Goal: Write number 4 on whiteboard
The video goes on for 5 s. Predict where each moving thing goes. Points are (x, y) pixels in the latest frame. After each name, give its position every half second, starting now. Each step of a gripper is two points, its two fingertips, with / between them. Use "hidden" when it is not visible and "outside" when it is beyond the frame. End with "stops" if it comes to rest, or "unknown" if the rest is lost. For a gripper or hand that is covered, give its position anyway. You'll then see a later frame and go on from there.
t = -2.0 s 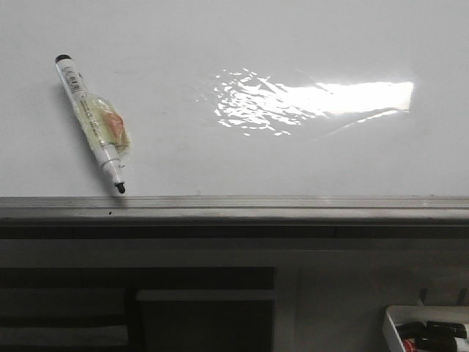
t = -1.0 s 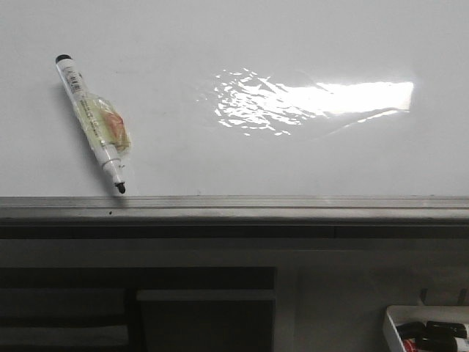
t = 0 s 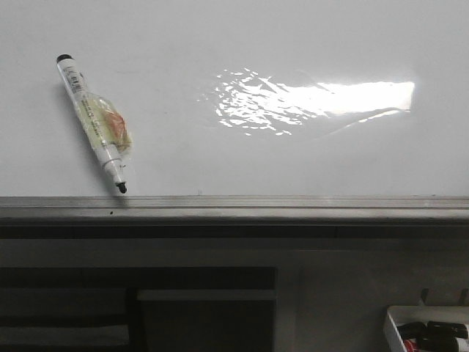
left gripper: outside outside outside outside outside outside outside (87, 64)/(7, 0) (127, 116)/(55, 37) (133, 145)/(97, 85) (128, 166)/(125, 110)

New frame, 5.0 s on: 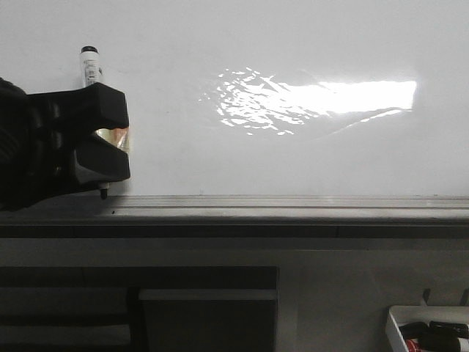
white marker with taped red magnet: (100, 122) (164, 81) (240, 89) (248, 105) (254, 112) (248, 112) (237, 64) (225, 15) (218, 48) (235, 92) (242, 111)
left gripper: (128, 166)/(125, 110) (177, 145)/(158, 131) (215, 165)/(193, 126) (229, 172)/(207, 131) (229, 176)/(209, 133) (231, 177)/(209, 124) (145, 97)/(114, 68) (59, 17)/(19, 11) outside outside outside
right gripper: outside outside outside (272, 89)/(300, 101) (265, 73)/(292, 84) (264, 73)/(290, 83) (251, 40)/(274, 45) (238, 7)/(258, 8) (218, 25)/(241, 29) (233, 69)/(257, 74) (241, 88)/(266, 93)

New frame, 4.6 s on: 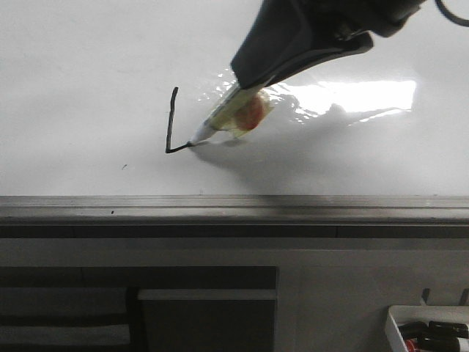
white marker with taped red magnet: (239, 100) (243, 114) (247, 128) (241, 129) (206, 92) (208, 88) (145, 77) (60, 84) (71, 102) (74, 110) (73, 110)
left gripper: outside outside outside outside (203, 148)/(173, 100) (200, 146)/(176, 116) (144, 132)/(115, 84) (77, 124)/(46, 42) (91, 140)/(74, 58) (95, 120)/(73, 36) outside
right gripper: (237, 78)/(261, 83) (242, 90)/(267, 96) (248, 103)/(272, 109) (244, 101)/(269, 107) (208, 53)/(240, 62) (203, 47)/(247, 54) (188, 18)/(269, 21) (204, 2)/(286, 5) (204, 2)/(286, 5) (206, 3)/(285, 6) outside

